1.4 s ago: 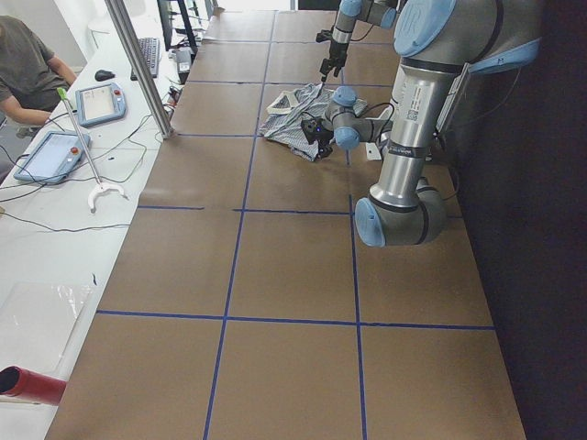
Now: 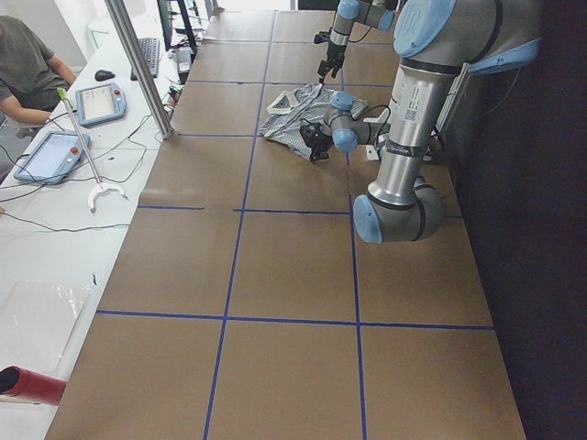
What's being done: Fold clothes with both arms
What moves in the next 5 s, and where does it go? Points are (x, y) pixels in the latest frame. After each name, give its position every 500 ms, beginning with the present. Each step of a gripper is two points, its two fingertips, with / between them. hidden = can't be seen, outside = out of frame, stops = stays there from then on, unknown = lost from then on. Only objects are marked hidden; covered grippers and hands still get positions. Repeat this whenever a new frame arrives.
striped shirt: (301, 119) (294, 128) (288, 136) (281, 144) (272, 146) stops
robot's left gripper: (312, 160)/(312, 159) (301, 154)/(301, 154) (257, 160)/(257, 160) (215, 160)/(215, 160) (228, 161)/(228, 151) (249, 163)/(248, 152) stops
robot's right gripper: (322, 84)/(333, 80) (322, 84)/(333, 79) (319, 83)/(330, 79) (317, 82)/(329, 78) (312, 95)/(323, 91) (313, 116)/(318, 107) (317, 126)/(314, 113) (320, 133)/(315, 120) (322, 135)/(317, 121) (321, 125)/(316, 112) (318, 115)/(313, 102)

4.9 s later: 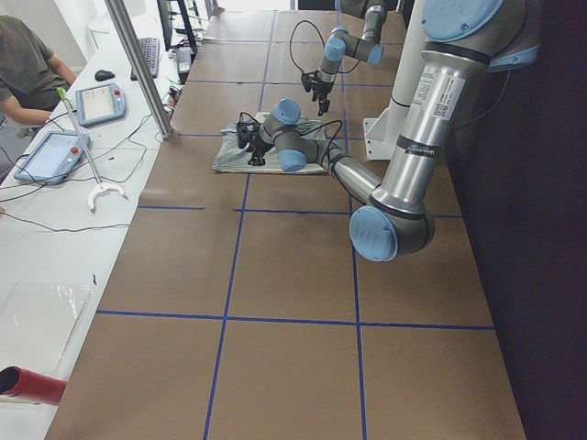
robot's right gripper: (320, 116)/(315, 103) (307, 119)/(303, 105) (299, 131)/(295, 117) (299, 132)/(295, 118) (297, 118)/(292, 105) (291, 112)/(286, 99) (273, 126)/(271, 113) (266, 131)/(264, 117) (259, 119)/(256, 105) (259, 117)/(260, 105) (290, 116)/(298, 110)

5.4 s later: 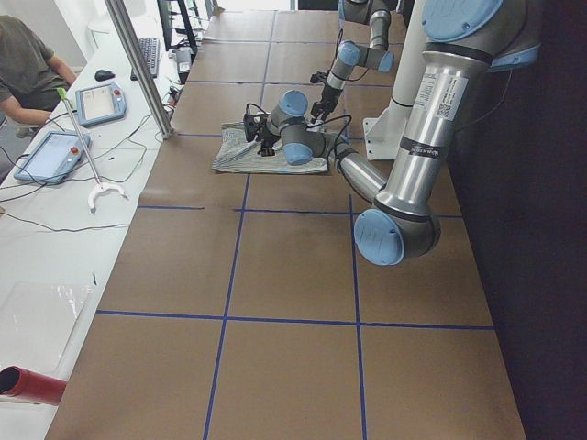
robot's left gripper: (259, 154)/(258, 142) (261, 154)/(259, 142) (261, 154)/(259, 142) (261, 154)/(259, 142) (261, 154)/(259, 142) (282, 151)/(278, 139) (314, 163)/(309, 152) (320, 172)/(315, 161) (326, 173)/(322, 164) (327, 172)/(324, 166) (326, 168)/(326, 168)

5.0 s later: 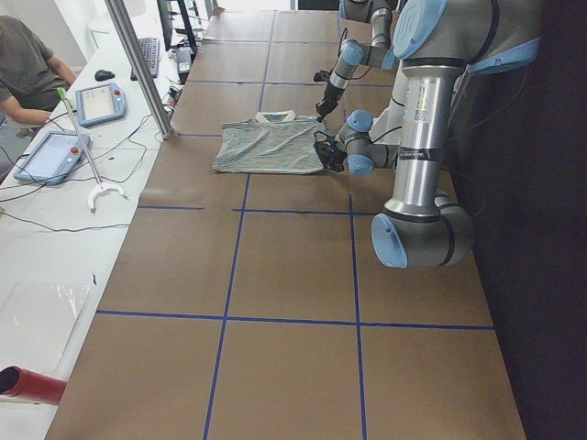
striped shirt: (272, 146) (281, 141) (289, 137) (281, 138) (275, 140) (270, 140) stops
robot's left gripper: (326, 168)/(326, 168) (332, 151)/(332, 150) (339, 127)/(338, 127) (310, 125)/(309, 125) (283, 132)/(283, 132) (255, 145)/(254, 144) (225, 167)/(223, 158) (239, 177)/(238, 165) (245, 212)/(250, 198) (237, 266)/(247, 250) (253, 298)/(265, 266)
robot's right gripper: (320, 123)/(320, 122) (324, 115)/(325, 114) (329, 96)/(329, 96) (297, 93)/(298, 93) (271, 100)/(271, 100) (248, 113)/(250, 113) (222, 109)/(233, 106) (230, 90)/(242, 85) (246, 45)/(252, 40) (268, 20)/(269, 13) (282, 11)/(282, 4)

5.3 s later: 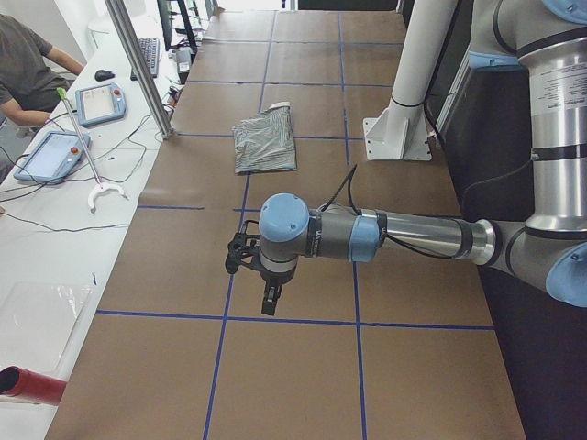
robot's left gripper: (270, 308)/(279, 275) (270, 314)/(279, 280) (267, 304)/(274, 272) (274, 293)/(281, 262) (296, 308)/(304, 277) (298, 318)/(306, 286) (297, 320)/(305, 288) (291, 317)/(300, 286) (285, 316)/(294, 285) (281, 315)/(289, 284) (276, 317)/(283, 285)

